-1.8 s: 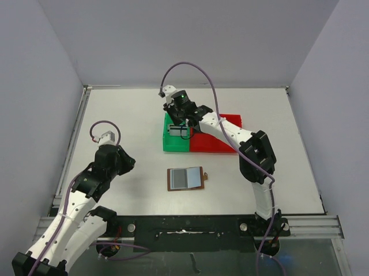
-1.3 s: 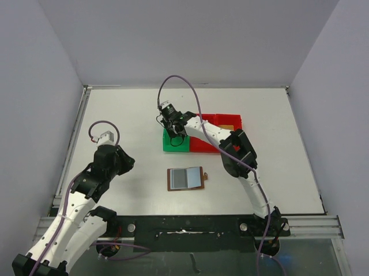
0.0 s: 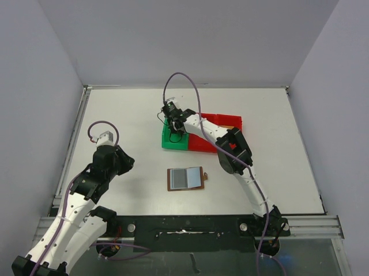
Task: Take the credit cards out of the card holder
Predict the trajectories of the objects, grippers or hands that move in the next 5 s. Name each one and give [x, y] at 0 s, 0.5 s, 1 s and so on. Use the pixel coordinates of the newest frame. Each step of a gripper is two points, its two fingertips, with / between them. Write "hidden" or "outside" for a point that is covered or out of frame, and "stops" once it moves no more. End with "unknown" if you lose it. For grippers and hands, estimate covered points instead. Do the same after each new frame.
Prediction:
robot's left gripper: [132, 160]/[133, 159] [132, 160]/[133, 160] [132, 160]/[133, 160] [132, 160]/[133, 160] [133, 160]/[134, 160] [133, 161]/[134, 160] [134, 162]/[137, 161] [135, 163]/[138, 161] [136, 163]/[139, 161] [142, 163]/[147, 160] [143, 164]/[147, 161]
robot's right gripper: [177, 129]/[177, 129] [177, 123]/[177, 123] [171, 131]/[171, 131] [176, 130]/[176, 130] [181, 126]/[181, 126] [173, 124]/[177, 122] [172, 130]/[176, 128] [173, 137]/[176, 136] [171, 141]/[175, 139] [175, 155]/[185, 152] [173, 174]/[185, 172]

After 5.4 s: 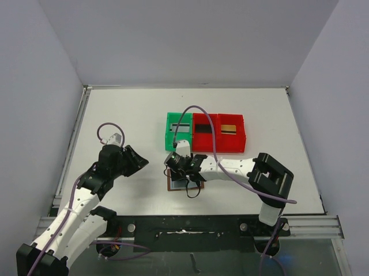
robot's left gripper: [143, 164]/[147, 161] [144, 165]/[149, 162] [149, 165]/[154, 163] [154, 167]/[158, 165] [151, 165]/[155, 163] [151, 165]/[155, 163] [153, 168]/[157, 166] [164, 171]/[168, 169] [169, 173]/[172, 171] [172, 175]/[175, 173] [173, 175]/[176, 173]
robot's right gripper: [176, 175]/[184, 173] [179, 174]/[182, 174] [183, 174]/[183, 174] [175, 171]/[183, 171] [177, 175]/[186, 173] [176, 175]/[186, 174] [181, 173]/[181, 173] [182, 172]/[182, 172] stops

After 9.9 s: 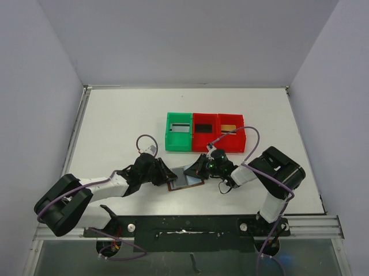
robot's left gripper: [175, 178]/[177, 177] [178, 175]/[180, 174] [180, 173]/[182, 172] [182, 172]/[184, 171] [174, 172]/[176, 171] [174, 173]/[176, 172] [178, 175]/[180, 174] [180, 175]/[183, 173] [179, 173]/[182, 171] stops
robot's right gripper: [185, 173]/[185, 173] [185, 173]/[185, 173] [188, 170]/[194, 172] [195, 169]/[200, 170] [184, 171]/[192, 171] [189, 171]/[190, 172] stops

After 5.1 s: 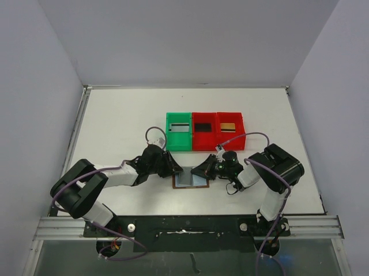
robot's left gripper: [180, 172]/[183, 170] [182, 172]/[185, 171] [181, 172]/[183, 171] [179, 172]/[182, 171] [166, 166]/[169, 164] [154, 169]/[157, 167] [154, 170]/[157, 168] [154, 170]/[157, 168] [160, 169]/[163, 167] [156, 168]/[159, 166] [153, 169]/[156, 166]
robot's right gripper: [192, 172]/[192, 172] [190, 171]/[191, 172] [190, 169]/[190, 169] [192, 171]/[192, 172] [186, 168]/[193, 170] [181, 171]/[191, 171] [179, 172]/[191, 171] [177, 173]/[188, 171] [179, 170]/[189, 171] [173, 172]/[185, 171] [174, 174]/[184, 171]

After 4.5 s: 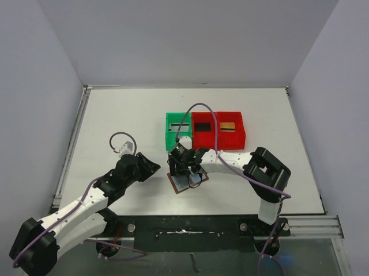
robot's left gripper: [156, 168]/[159, 166] [153, 169]/[156, 166] [158, 168]/[161, 166] [176, 173]/[179, 172] [178, 179]/[182, 177] [184, 174]/[184, 173] [191, 169]/[195, 167] [188, 172]/[193, 170] [186, 168]/[190, 167] [191, 175]/[194, 174] [190, 174]/[193, 172]
robot's right gripper: [173, 172]/[185, 171] [173, 174]/[185, 171] [177, 170]/[186, 170] [177, 168]/[185, 170] [177, 168]/[185, 170] [178, 168]/[188, 171] [199, 159]/[210, 164] [205, 161]/[211, 164] [196, 170]/[198, 171] [199, 173]/[201, 174] [199, 173]/[201, 174]

